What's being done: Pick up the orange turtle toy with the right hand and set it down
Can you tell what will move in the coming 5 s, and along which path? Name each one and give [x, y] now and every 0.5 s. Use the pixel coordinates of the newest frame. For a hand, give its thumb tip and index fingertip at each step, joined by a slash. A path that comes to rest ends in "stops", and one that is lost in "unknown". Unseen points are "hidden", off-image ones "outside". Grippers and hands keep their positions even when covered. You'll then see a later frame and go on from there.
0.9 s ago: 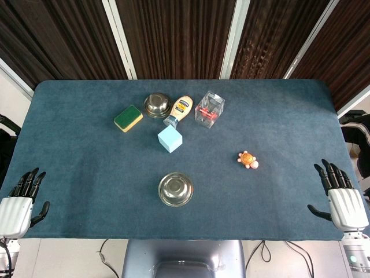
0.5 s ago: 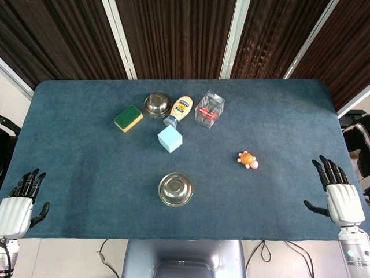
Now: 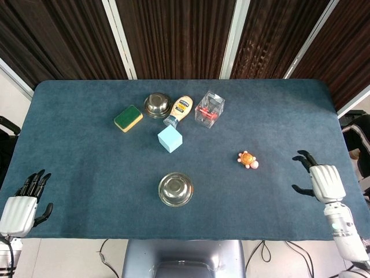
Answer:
orange turtle toy: [248, 160] [248, 160] [248, 160] [245, 160] [244, 162] [245, 162] [246, 164] [246, 164] [246, 164] [250, 170] [253, 169]
right robot hand: [292, 185]/[293, 159] [268, 172]/[268, 152] [252, 170]/[251, 154] [243, 168]/[244, 157] [241, 167]/[243, 158] [242, 167]/[244, 159] [246, 173]/[245, 159] [245, 174]/[244, 154] [243, 174]/[243, 158] [243, 174]/[249, 167] [247, 174]/[252, 166]

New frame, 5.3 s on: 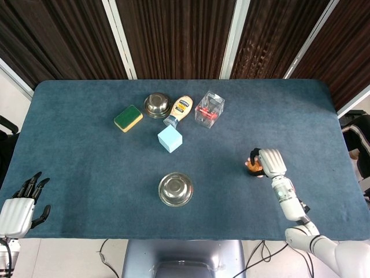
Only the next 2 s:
orange turtle toy: [255, 167] [247, 160] stops
right robot hand: [250, 173]/[253, 164] [254, 178]/[253, 141] [292, 188]/[296, 148] [302, 200]/[306, 161] [303, 202]/[307, 162]

